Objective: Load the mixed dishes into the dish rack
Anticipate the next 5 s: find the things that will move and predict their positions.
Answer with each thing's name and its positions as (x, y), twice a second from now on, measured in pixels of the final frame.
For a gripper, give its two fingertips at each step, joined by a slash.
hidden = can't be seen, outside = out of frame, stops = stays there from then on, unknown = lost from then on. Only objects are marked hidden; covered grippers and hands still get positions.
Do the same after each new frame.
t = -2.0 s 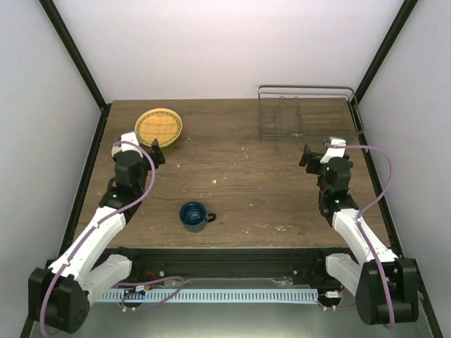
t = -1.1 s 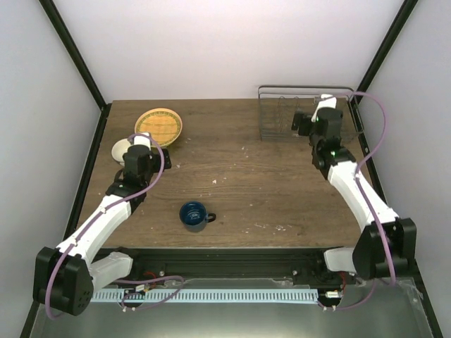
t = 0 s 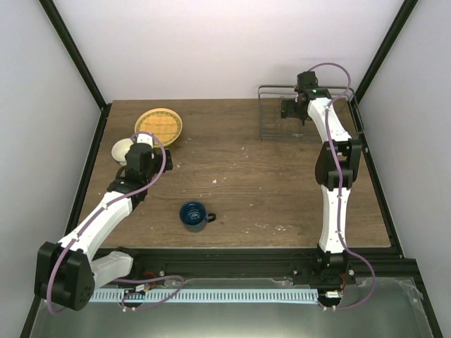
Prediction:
wire dish rack: (309, 115) (309, 115) (307, 115) (290, 128) (271, 138) (253, 143) stops
robot's left gripper: (142, 152)/(168, 150) (143, 153)/(169, 151) (143, 152)/(169, 151) (145, 151)/(171, 150) (142, 151)/(168, 150) (140, 153)/(167, 151) (139, 154)/(166, 152) (138, 157)/(165, 154) (137, 148)/(164, 145) (122, 139)/(147, 134) (120, 152)/(144, 148)
robot's right gripper: (285, 114)/(308, 115) (280, 122)/(303, 123) (277, 135)/(300, 135) (265, 148)/(289, 148) (236, 160)/(260, 159) (222, 163)/(246, 163) (222, 164)/(246, 162) (210, 156)/(236, 152) (218, 153)/(245, 144) (232, 174)/(257, 164) (235, 179)/(260, 169)

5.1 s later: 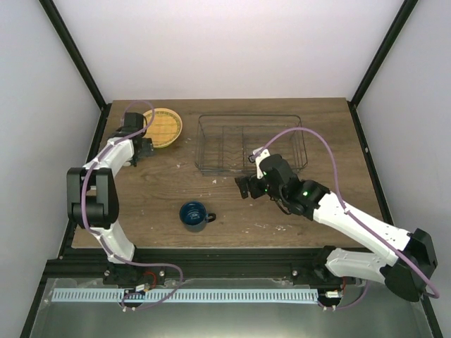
teal and white bowl: (125, 152) (125, 152) (126, 154) (126, 157) hidden hidden (159, 147) (183, 145) (200, 155) (212, 160) (214, 160)
robot's left gripper: (120, 153)/(145, 150) (126, 156)/(147, 154) (131, 156)/(145, 155) (137, 161)/(142, 161) (136, 163)/(138, 163) (135, 140)/(136, 140) (174, 136)/(175, 136) (191, 137)/(191, 137) (206, 149)/(206, 149) (217, 153)/(218, 152) (220, 154)/(220, 153)
robot's right gripper: (236, 179)/(260, 169) (237, 181)/(261, 171) (237, 183)/(262, 172) (238, 183)/(262, 173) (237, 185)/(262, 174) (233, 194)/(255, 183) (223, 191)/(238, 176) (222, 197)/(234, 176) (214, 193)/(229, 169) (214, 180)/(232, 157) (212, 177)/(231, 154)

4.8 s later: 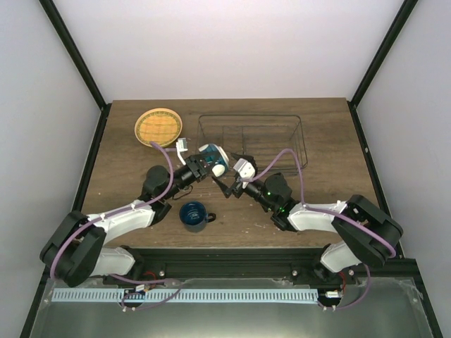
teal and white bowl: (214, 159) (214, 160) (214, 159) (215, 160) (216, 158) (239, 118) (253, 116) (276, 130) (277, 136) (283, 137) (282, 137)
robot's left gripper: (220, 153)/(220, 153) (220, 154)/(221, 154) (220, 153)/(220, 152) (220, 154)/(221, 152) (213, 159)/(217, 154) (185, 155)/(199, 149) (169, 157)/(188, 151) (166, 158)/(185, 153) (170, 161)/(189, 156) stops
robot's right gripper: (213, 177)/(231, 154) (211, 175)/(226, 155) (212, 173)/(225, 156) (213, 173)/(227, 156) (214, 170)/(228, 154) (232, 135)/(250, 124) (243, 122)/(259, 112) (266, 137)/(281, 128) (268, 143)/(283, 133) (274, 142)/(288, 132) (272, 143)/(286, 133)

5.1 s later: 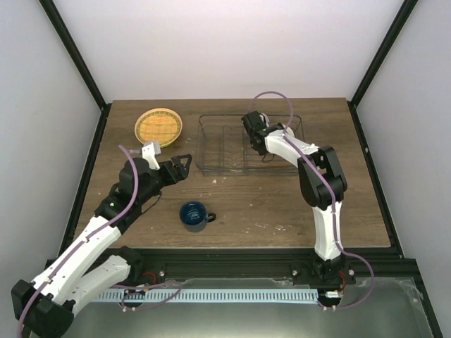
teal and white bowl: (281, 137) (276, 145) (276, 146) (281, 142) (284, 139) stops
dark blue mug: (195, 216) (195, 216) (195, 216) (195, 216) (195, 216) (195, 216) (195, 216) (196, 218) (198, 218) (200, 201) (194, 166)
robot's left gripper: (173, 162)/(192, 157) (174, 163)/(193, 157) (174, 161)/(193, 156) (173, 161)/(192, 156) (170, 163)/(190, 157) (171, 189)/(194, 185) (165, 221)/(189, 217) (171, 222)/(193, 218) (184, 219)/(184, 219) (187, 201)/(187, 201) (176, 158)/(176, 158)
robot's right gripper: (270, 143)/(285, 133) (261, 151)/(280, 138) (261, 150)/(280, 136) (270, 146)/(288, 131) (265, 141)/(284, 127) (248, 141)/(271, 129) (252, 151)/(276, 142) (254, 153)/(278, 144) (257, 154)/(279, 146) (239, 163)/(260, 154) (229, 156)/(241, 150)

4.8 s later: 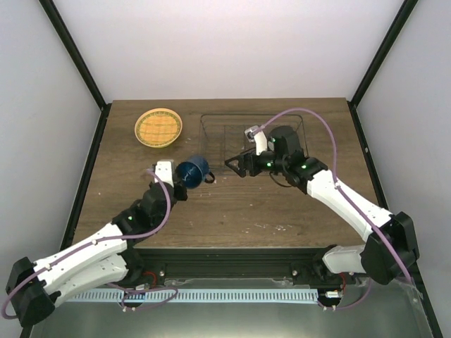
dark blue mug: (194, 172) (196, 154) (201, 157) (208, 154) (212, 153) (211, 153) (221, 147) (241, 134) (261, 134) (262, 138) (259, 141)
robot's left gripper: (179, 171)/(180, 171) (180, 154)/(181, 154) (182, 157)/(183, 157) (193, 154)/(194, 154) (196, 151)/(197, 151) (193, 151)/(200, 153) (184, 152)/(201, 156) (173, 159)/(197, 164) (161, 164)/(186, 168) stops
robot's right gripper: (226, 162)/(241, 155) (230, 153)/(236, 151) (228, 156)/(230, 156) (223, 160)/(224, 160) (223, 163)/(223, 163) (223, 164)/(223, 165) (223, 160)/(223, 160) (244, 133)/(245, 133) (270, 144)/(272, 144) stops

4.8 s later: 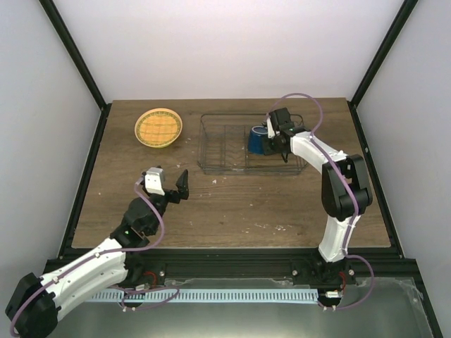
robot's left gripper: (162, 167)/(187, 171) (162, 168)/(188, 171) (163, 168)/(188, 172) (138, 144)/(166, 139) (125, 128)/(150, 120) (131, 126)/(152, 122) (131, 130)/(150, 127) (134, 130)/(153, 128) (136, 131)/(155, 129) (141, 130)/(150, 128) (145, 134)/(145, 134)
robot's right gripper: (268, 146)/(270, 146) (267, 146)/(277, 144) (266, 147)/(278, 144) (270, 137)/(285, 133) (264, 151)/(280, 146) (261, 155)/(277, 150) (262, 156)/(277, 151) (262, 159)/(277, 154) stops

